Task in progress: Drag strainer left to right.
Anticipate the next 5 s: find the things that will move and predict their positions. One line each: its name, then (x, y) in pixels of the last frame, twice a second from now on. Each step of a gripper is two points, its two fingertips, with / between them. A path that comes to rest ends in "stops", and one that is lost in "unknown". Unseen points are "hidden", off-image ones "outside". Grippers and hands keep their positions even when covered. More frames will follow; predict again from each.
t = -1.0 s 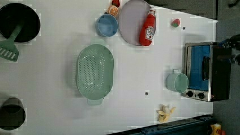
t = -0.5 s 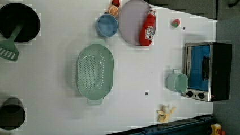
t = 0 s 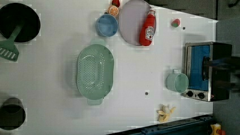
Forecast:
green oval strainer: (95, 72) (95, 72) (95, 72) (95, 72) (96, 72) (100, 73) (112, 71) (127, 72) (141, 71) (153, 69) (159, 69)
black robot gripper: (205, 64)/(214, 84) (133, 74)/(147, 91) (112, 66)/(120, 86) (100, 67)/(104, 86) (100, 66)/(104, 84) (105, 67)/(107, 85) (116, 65)/(117, 81) (128, 66)/(130, 83) (143, 65)/(144, 81) (155, 64)/(155, 79) (160, 63)/(161, 78)

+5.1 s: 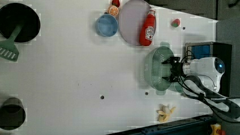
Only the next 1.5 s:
black robot gripper: (161, 63)/(162, 78) (164, 62)/(167, 77) (189, 52)/(196, 70) outside

